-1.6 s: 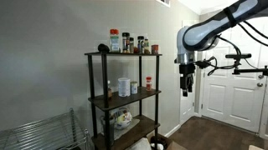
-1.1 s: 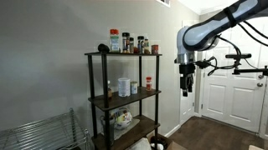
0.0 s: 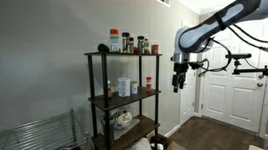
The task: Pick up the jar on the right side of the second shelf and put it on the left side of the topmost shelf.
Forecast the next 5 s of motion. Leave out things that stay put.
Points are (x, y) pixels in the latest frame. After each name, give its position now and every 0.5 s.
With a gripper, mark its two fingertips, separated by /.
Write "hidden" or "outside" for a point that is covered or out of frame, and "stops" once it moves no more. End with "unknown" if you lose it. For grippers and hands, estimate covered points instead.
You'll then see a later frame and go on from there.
gripper: (181, 89)/(176, 93) (166, 82)/(160, 83) (158, 83)/(153, 83) (155, 84)/(150, 84) (151, 85)/(145, 87) (151, 87)/(145, 91) (152, 84)/(145, 87) (155, 82)/(147, 85) (155, 82)/(147, 85) (153, 79)/(145, 81) (148, 81)/(140, 82)

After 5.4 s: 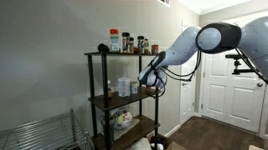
gripper: (148, 80)/(139, 80) (149, 82)/(141, 81) (153, 83)/(144, 83) (153, 84)/(144, 83) (149, 82)/(140, 80) (153, 82)/(144, 80) (153, 83)/(145, 81) (152, 84)/(144, 81) (150, 83)/(145, 82) (148, 83)/(143, 82) (144, 83)/(139, 82)

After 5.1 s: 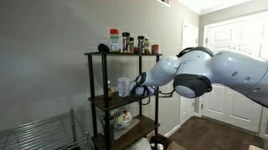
gripper: (144, 82)/(139, 81) (144, 80)/(139, 79) (144, 79)/(138, 78) (146, 79)/(141, 78) (147, 82)/(142, 82) (155, 85)/(150, 85) (158, 85)/(152, 85) (158, 85)/(152, 85) (158, 84)/(152, 84) (159, 85)/(152, 86) (157, 87)/(151, 88)

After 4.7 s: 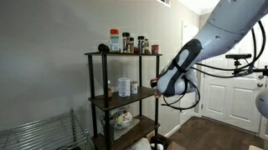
spice jar with red cap and red label: (156, 88) (153, 86) (150, 83) (147, 80) (140, 72) (134, 64) (134, 57) (136, 53) (135, 52) (125, 45) (118, 40)
gripper: (158, 86)/(152, 87) (155, 86)/(148, 87) (153, 84)/(146, 85) (149, 77)/(143, 78) (142, 66)/(135, 67) (137, 63)/(129, 63) (136, 55)/(128, 55) (139, 52)/(131, 51) (139, 51)/(131, 51) (128, 44)/(120, 44) (119, 34)/(110, 33)

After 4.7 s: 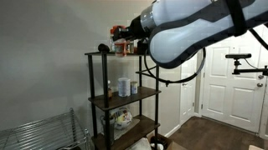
spice jar with red cap and red label: (120, 41) (116, 38) (112, 35) (109, 34) (110, 37) (107, 40) (106, 40) (106, 40) stops
gripper: (123, 40)/(114, 39) (116, 29)/(106, 27) (112, 28)/(103, 26) (113, 32)/(104, 30) (113, 36)/(105, 34) (109, 38)/(100, 36) (107, 39)/(98, 37) (111, 40)/(103, 38) stops

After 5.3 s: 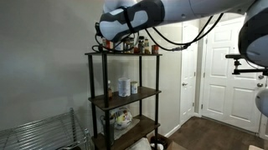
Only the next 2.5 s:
gripper: (111, 39)/(103, 37) (113, 40)/(102, 37) (114, 40)/(100, 37) (117, 38)/(101, 35) (123, 41)/(108, 37) (131, 49)/(115, 47)

